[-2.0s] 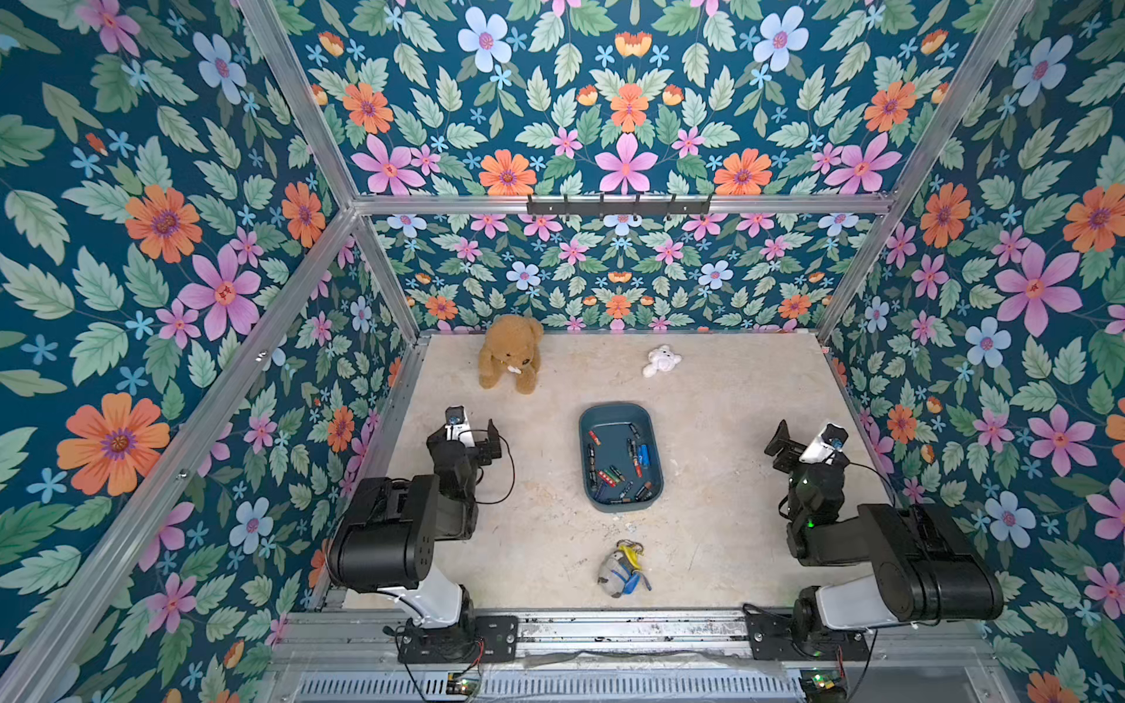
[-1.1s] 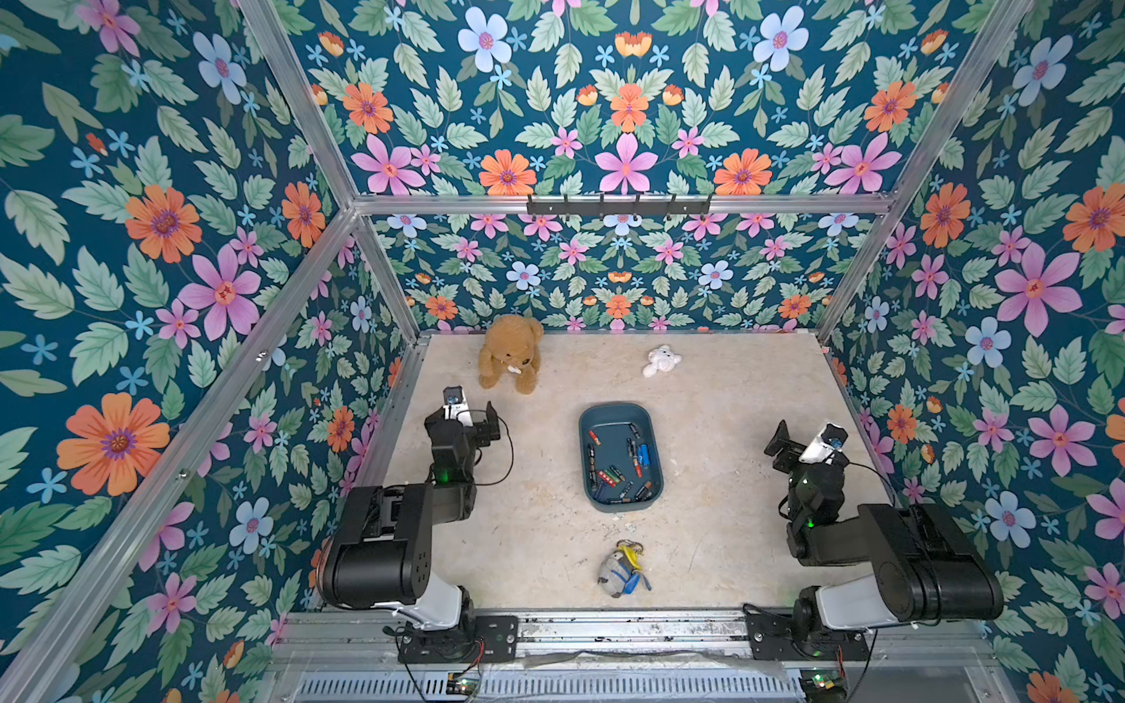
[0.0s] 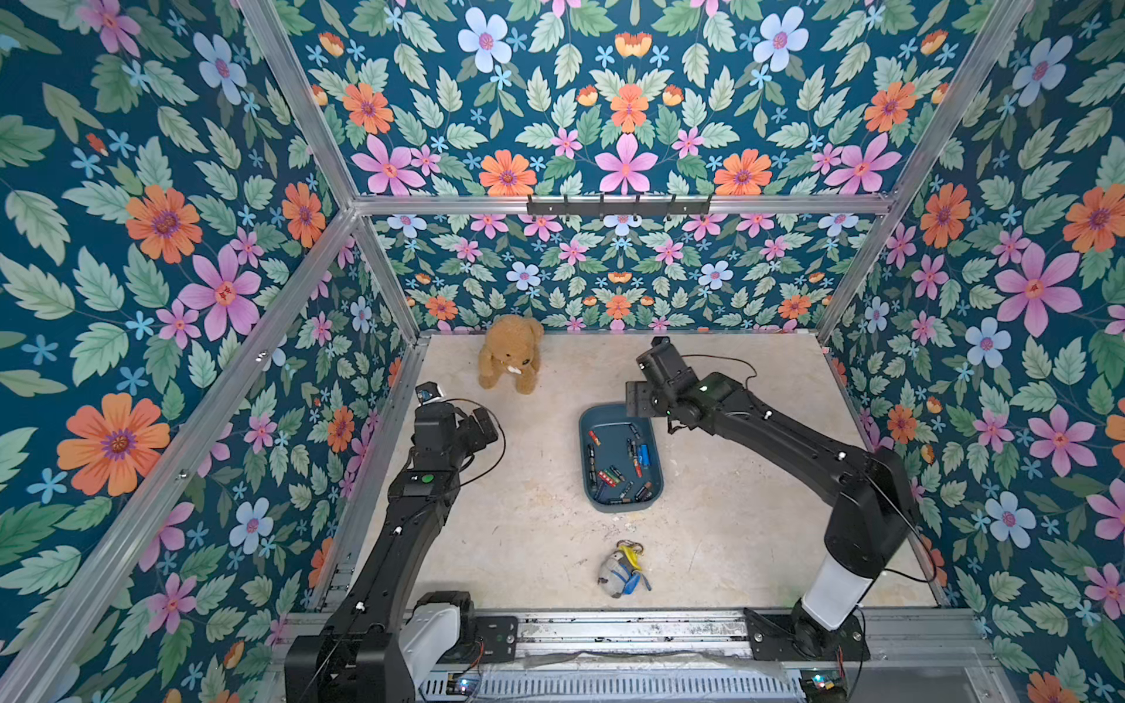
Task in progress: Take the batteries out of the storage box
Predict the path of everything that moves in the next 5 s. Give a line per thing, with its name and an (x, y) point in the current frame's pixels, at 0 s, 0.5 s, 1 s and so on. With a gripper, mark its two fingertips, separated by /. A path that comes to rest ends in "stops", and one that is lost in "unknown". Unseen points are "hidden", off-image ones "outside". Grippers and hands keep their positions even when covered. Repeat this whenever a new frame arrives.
left gripper: (422, 394)/(438, 392) (450, 414)/(465, 415) (469, 423)/(485, 425) (472, 426)/(488, 428) (474, 427)/(490, 429) (476, 427)/(492, 429) (478, 427)/(494, 429) (478, 427)/(494, 429) (481, 426)/(497, 427) (491, 422)/(505, 426) (504, 418)/(518, 422)
right gripper: (643, 409)/(657, 409) (639, 439)/(653, 439) (634, 456)/(646, 456) (633, 463)/(645, 462) (632, 467)/(645, 465) (631, 469)/(643, 467) (632, 469)/(642, 467) (634, 469)/(642, 467) (635, 469)/(642, 467) (633, 459)/(640, 458) (656, 440)/(663, 440)

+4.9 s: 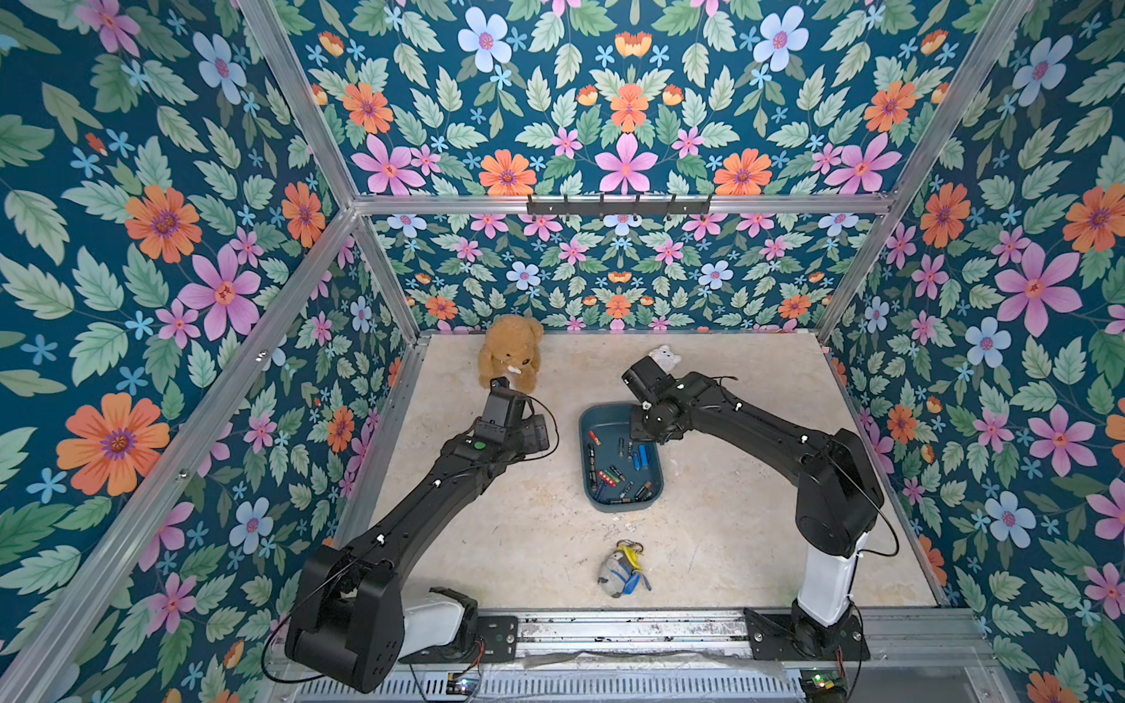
left gripper: (501, 418)/(515, 422) (518, 417)/(532, 422) (527, 418)/(541, 424) (533, 420)/(547, 425) (535, 420)/(549, 426) (551, 424)/(565, 430) (590, 439)/(604, 442) (607, 456)/(621, 457) (610, 464)/(622, 464) stops
right gripper: (649, 438)/(656, 438) (684, 448)/(691, 448) (682, 455)/(689, 455) (680, 457)/(687, 457) (679, 457)/(689, 457) (681, 451)/(691, 451) (691, 438)/(702, 438) (702, 438)/(712, 438) stops

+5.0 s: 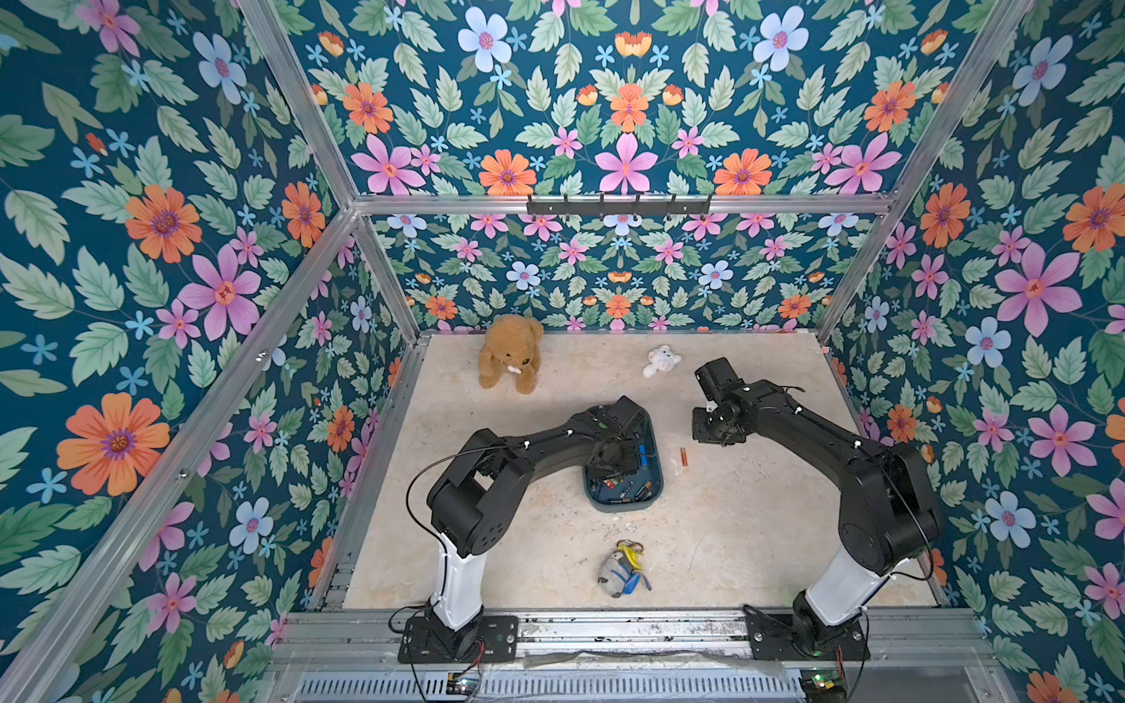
left gripper: (612, 471)/(624, 469) (613, 470)/(623, 469) (614, 470)/(623, 468) (613, 462)/(620, 461) (606, 445)/(613, 444) (564, 441)/(571, 441) (552, 450)/(559, 450) stops
right gripper: (707, 439)/(717, 439) (709, 439)/(719, 439) (711, 438)/(721, 438) (708, 436)/(719, 436) (698, 433)/(709, 433) (675, 430)/(686, 430) (656, 429)/(666, 429) (647, 429)/(657, 429) (647, 429)/(657, 429) (647, 431)/(657, 431) (643, 438)/(653, 438)

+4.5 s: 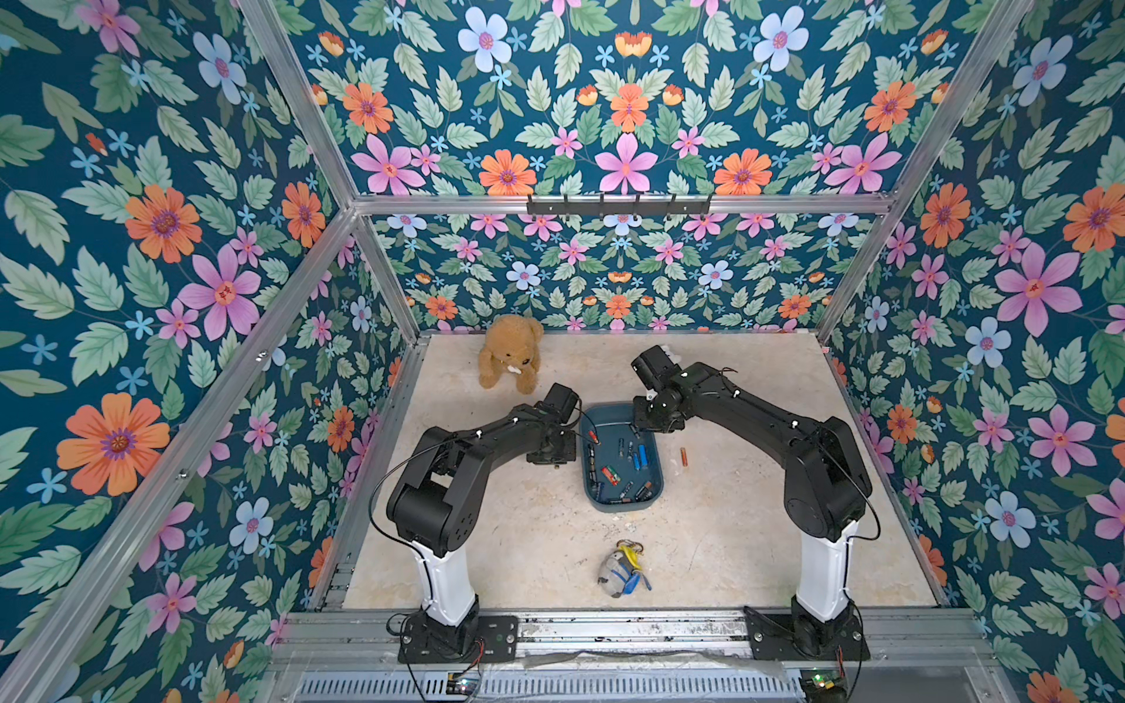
right gripper: (647, 431)/(657, 431) (643, 438)/(653, 438) (639, 445)/(649, 445) (636, 453)/(646, 453) (634, 459)/(644, 459) (634, 460)/(642, 460) (636, 458)/(643, 458) (638, 448)/(645, 448) (654, 432)/(661, 432) (691, 443)/(698, 443) (695, 453)/(702, 453)

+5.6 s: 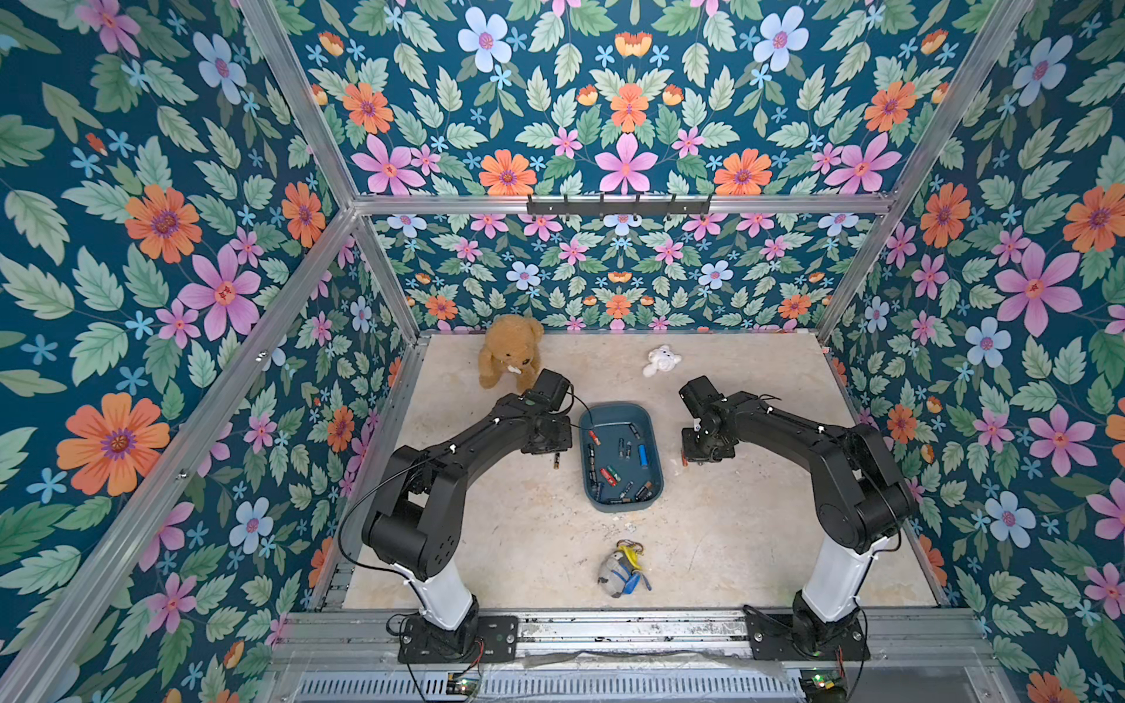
left gripper: (547, 450)/(557, 450) (547, 450)/(557, 450) (547, 450)/(557, 450) (547, 450)/(557, 450) (551, 445)/(562, 445) (565, 437)/(575, 437) (592, 446)/(603, 446) (604, 462)/(617, 462) (603, 471)/(616, 469) stops
right gripper: (696, 457)/(703, 457) (694, 457)/(701, 457) (693, 457)/(700, 457) (692, 457)/(701, 457) (691, 452)/(702, 452) (693, 443)/(703, 443) (693, 434)/(704, 434) stops

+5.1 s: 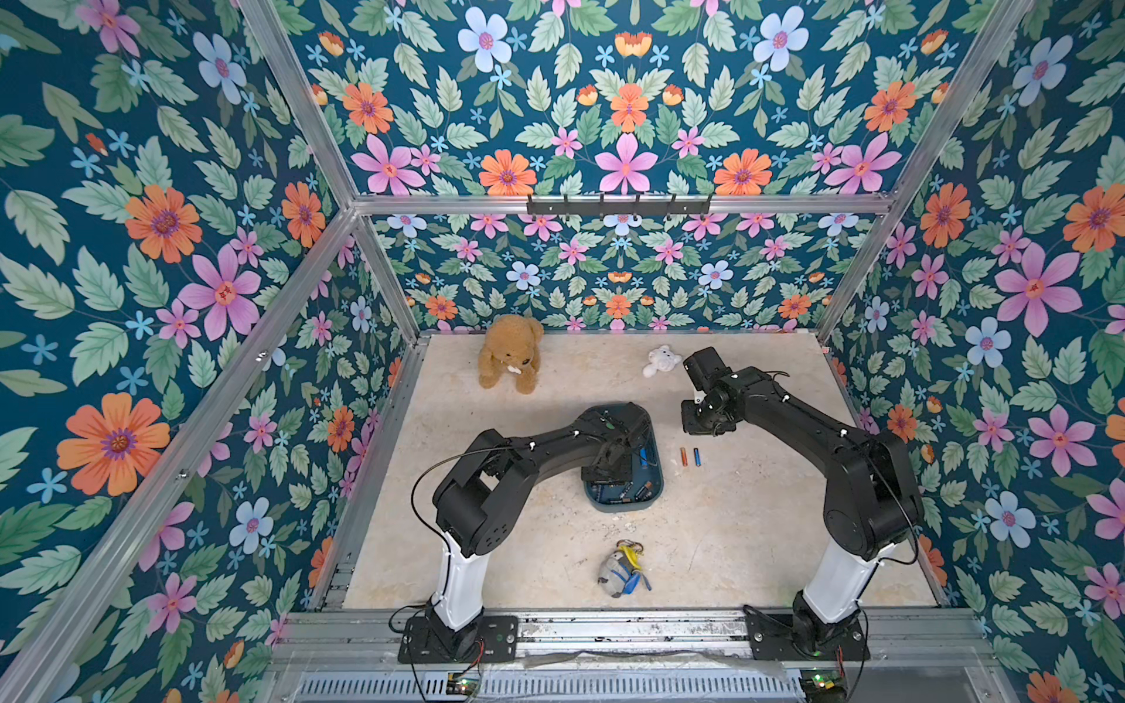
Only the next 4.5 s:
left gripper: (606, 478)/(613, 475) (606, 476)/(613, 475) (594, 461)/(601, 460) (581, 446)/(588, 446) (549, 445)/(557, 445) (534, 450)/(541, 450) (534, 454)/(541, 454) (537, 458)/(544, 458) stops

